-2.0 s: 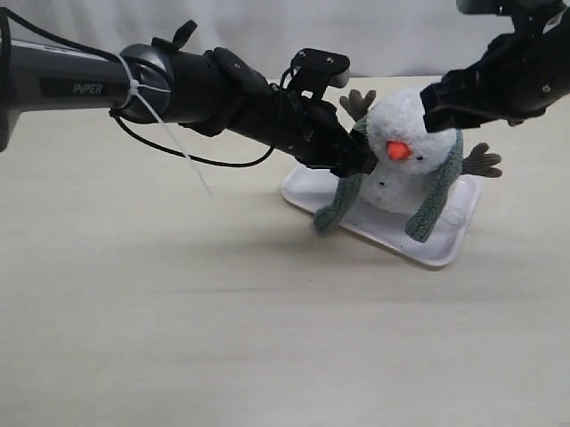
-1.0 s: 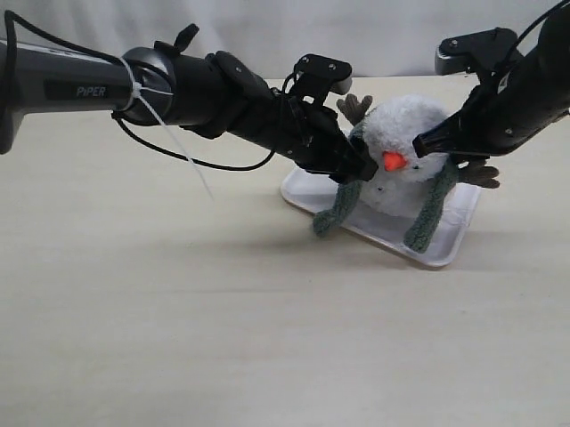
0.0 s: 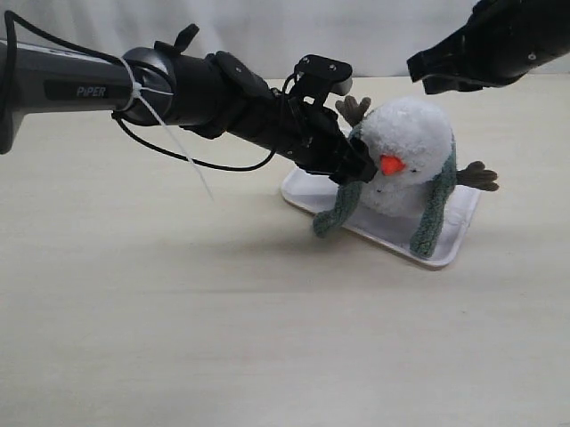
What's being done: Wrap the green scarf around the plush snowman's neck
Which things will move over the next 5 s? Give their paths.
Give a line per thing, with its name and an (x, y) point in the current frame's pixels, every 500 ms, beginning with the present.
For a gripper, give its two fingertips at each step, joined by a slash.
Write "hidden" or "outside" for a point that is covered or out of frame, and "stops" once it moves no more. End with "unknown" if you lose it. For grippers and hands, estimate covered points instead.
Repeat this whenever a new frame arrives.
green scarf: (396, 189) (398, 188) (398, 188) (398, 187) (398, 186) (398, 185) (395, 182) (387, 181) (388, 190) stops
robot's left gripper: (345, 155)/(377, 172) (338, 166)/(364, 190) (437, 211)/(469, 251) (414, 212)/(447, 245) (441, 217)/(465, 237) (448, 242)/(450, 244) (417, 250)/(417, 250) (384, 250)/(385, 251) (344, 221)/(366, 251) (310, 178)/(325, 198) (265, 129)/(268, 133)
robot's right gripper: (422, 87)/(425, 86) (406, 125)/(409, 124) (417, 123)/(420, 122) (416, 124)/(419, 124) (416, 125)/(419, 124) (416, 126)/(419, 125) (417, 127)/(420, 126) (417, 127)/(420, 126) (419, 107)/(426, 105) (422, 90)/(451, 83) (405, 136)/(411, 133)

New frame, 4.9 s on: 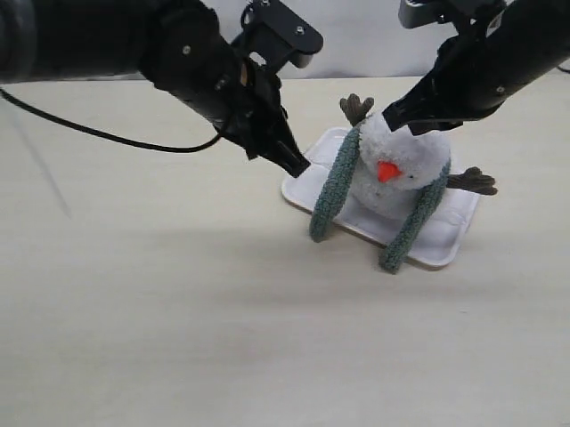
green scarf: (387, 192) (392, 179) (392, 176) stops
white plush snowman: (402, 160) (412, 150) (412, 148) stops
robot's left gripper: (274, 134)/(278, 138) (243, 117)/(247, 121) (199, 117)/(204, 121) (69, 23)/(76, 28) outside outside outside outside outside outside outside
robot's right gripper: (407, 129)/(415, 126) (427, 121)/(433, 118) (427, 86)/(439, 81) outside outside outside outside outside stops

